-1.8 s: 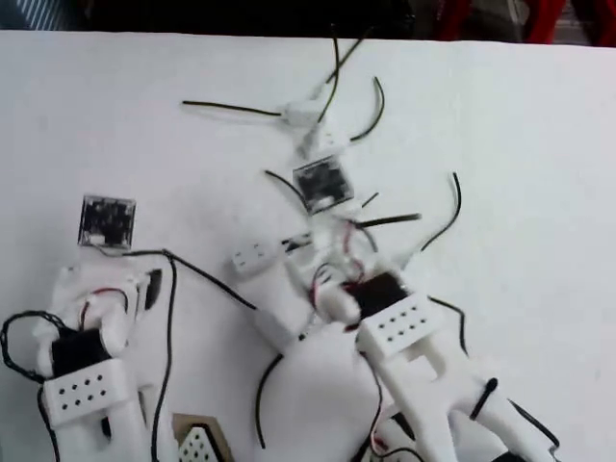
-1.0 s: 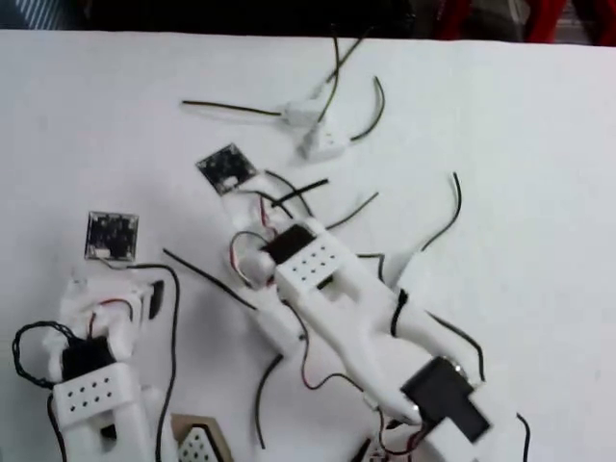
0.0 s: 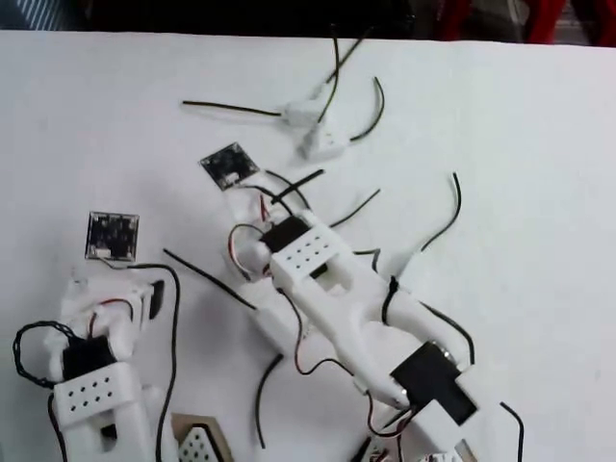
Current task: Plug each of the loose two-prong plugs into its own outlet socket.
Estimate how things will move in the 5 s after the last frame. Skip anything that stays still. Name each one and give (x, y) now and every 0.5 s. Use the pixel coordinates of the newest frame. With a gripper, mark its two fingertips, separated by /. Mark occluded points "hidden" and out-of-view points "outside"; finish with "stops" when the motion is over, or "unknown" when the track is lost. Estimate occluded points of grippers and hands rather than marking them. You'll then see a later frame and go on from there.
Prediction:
right gripper: (258, 266)/(286, 247) (260, 265)/(286, 247) (261, 267)/(281, 253) (261, 265)/(279, 253) (277, 208)/(295, 196) (317, 168)/(336, 162) (321, 177)/(351, 168) (331, 210)/(361, 199) (340, 242)/(370, 230) (347, 268)/(377, 255) (343, 269)/(374, 253)

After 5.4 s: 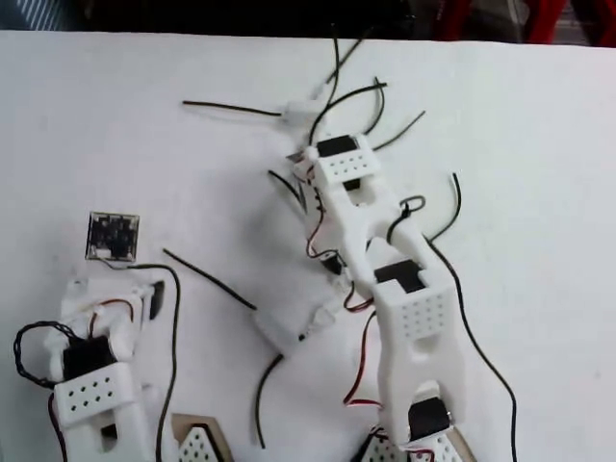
white two-prong plug with black cord: (336, 267) (327, 264) (328, 265) (328, 265) (334, 269) (335, 269) (336, 261) (337, 254) (326, 255) (293, 253) (277, 270)
left gripper: (133, 286)/(160, 281) (133, 286)/(160, 281) (133, 286)/(160, 281) (133, 286)/(160, 281) (133, 286)/(160, 281) (133, 286)/(160, 281) (133, 286)/(160, 281) (133, 286)/(160, 281) (133, 286)/(160, 281) (123, 242)/(180, 238) (182, 219)/(253, 226)
right gripper: (338, 272)/(369, 253) (329, 281)/(358, 254) (331, 283)/(360, 253) (332, 283)/(361, 253) (336, 294)/(364, 263) (338, 294)/(366, 265) (339, 288)/(361, 268) (340, 283)/(356, 272) (325, 266)/(339, 259) (286, 253)/(304, 246) (267, 267)/(287, 258)

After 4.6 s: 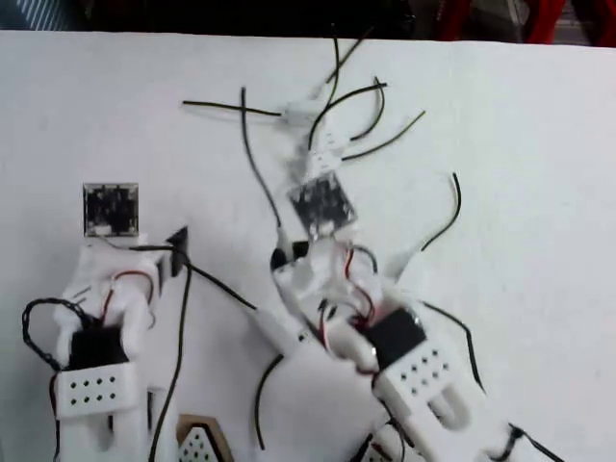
white two-prong plug with black cord: (286, 252) (275, 274) (328, 236) (373, 205) (387, 203) (400, 201) (408, 200) (413, 200) (418, 199) stops
white outlet socket with black cord: (276, 329) (276, 329) (276, 329) (277, 328) (280, 322) (283, 315) (286, 309) (289, 302) (293, 295) (286, 264) (276, 227)
left gripper: (120, 231)/(185, 227) (197, 217)/(270, 225) (208, 241)/(259, 265) (221, 262)/(251, 298) (242, 271)/(260, 308) (263, 280)/(268, 317) (275, 282)/(275, 317) (280, 280)/(280, 311) (286, 278)/(286, 305) (272, 251)/(282, 284) (254, 218)/(276, 258)
right gripper: (277, 250)/(296, 244) (265, 271)/(285, 262) (319, 230)/(339, 229) (366, 196)/(386, 202) (379, 192)/(398, 200) (392, 188)/(411, 198) (400, 187)/(418, 198) (405, 187)/(423, 198) (410, 187)/(427, 198) stops

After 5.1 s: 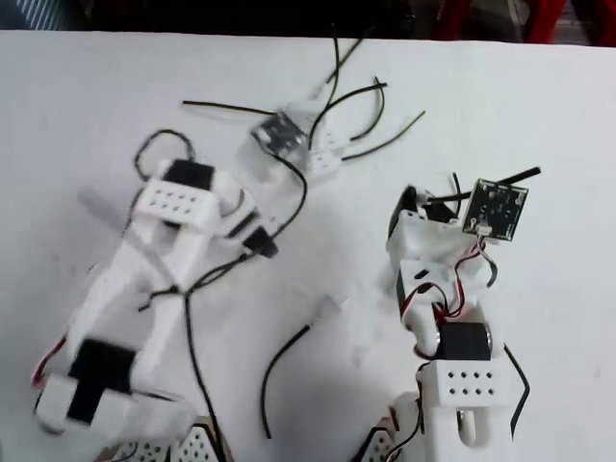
white two-prong plug with black cord: (419, 199) (388, 210) (350, 229) (303, 217) (265, 207) (267, 209) (267, 211) (267, 213) (262, 149) (284, 142) hidden
white outlet socket with black cord: (274, 219) (265, 235) (265, 235) (265, 235) (265, 235) (266, 234) (266, 233) (266, 235) (251, 166) (271, 162) (274, 163)
left gripper: (250, 212)/(275, 253) (161, 223)/(211, 237) (123, 269)/(149, 274) (122, 263)/(162, 263) (120, 258)/(172, 253) stops
right gripper: (411, 187)/(428, 198) (380, 199)/(399, 206) (341, 222)/(362, 222) (301, 219)/(319, 214) (270, 217)/(285, 208) (271, 217)/(286, 208) (271, 218)/(286, 209) (269, 218)/(285, 210) (254, 151)/(272, 143) (276, 148)/(293, 139) (293, 193)/(317, 175)

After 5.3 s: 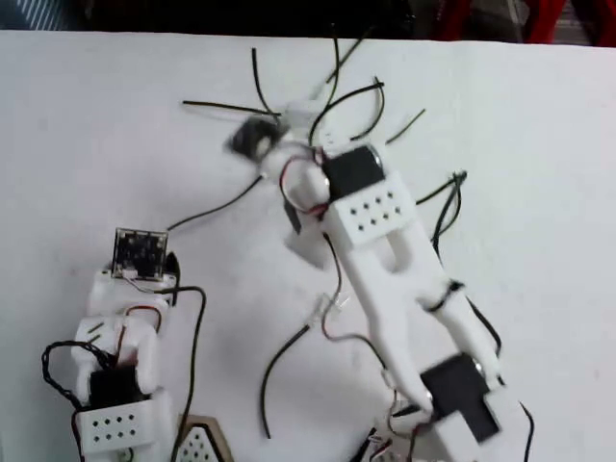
white two-prong plug with black cord: (326, 311) (326, 311) (326, 311) (339, 308) (334, 279) (339, 292) stops
right gripper: (313, 236)/(332, 212) (327, 322)/(336, 295) (323, 325)/(322, 303) (338, 318)/(344, 301) (329, 285)/(346, 275) (334, 297)/(351, 287) (341, 301)/(363, 288) (334, 307)/(360, 291) (334, 310)/(359, 294) stops

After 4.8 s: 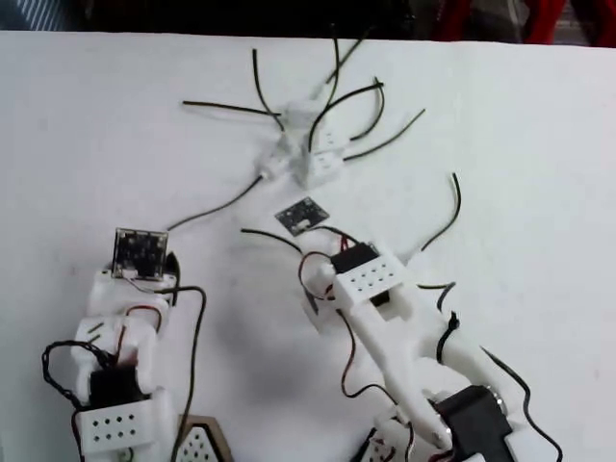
white two-prong plug with black cord: (337, 293) (346, 301) (346, 299) (344, 298) (343, 296) (347, 300) (351, 304) (352, 309) (351, 309) (338, 277) (327, 252)
right gripper: (326, 312)/(352, 295) (343, 317)/(364, 301) (342, 316)/(364, 301) (340, 312)/(362, 298) (339, 309)/(361, 295) (342, 314)/(364, 300) (346, 321)/(367, 307) (353, 332)/(371, 321) (351, 326)/(367, 316) (332, 288)/(350, 280) (318, 258)/(336, 250)

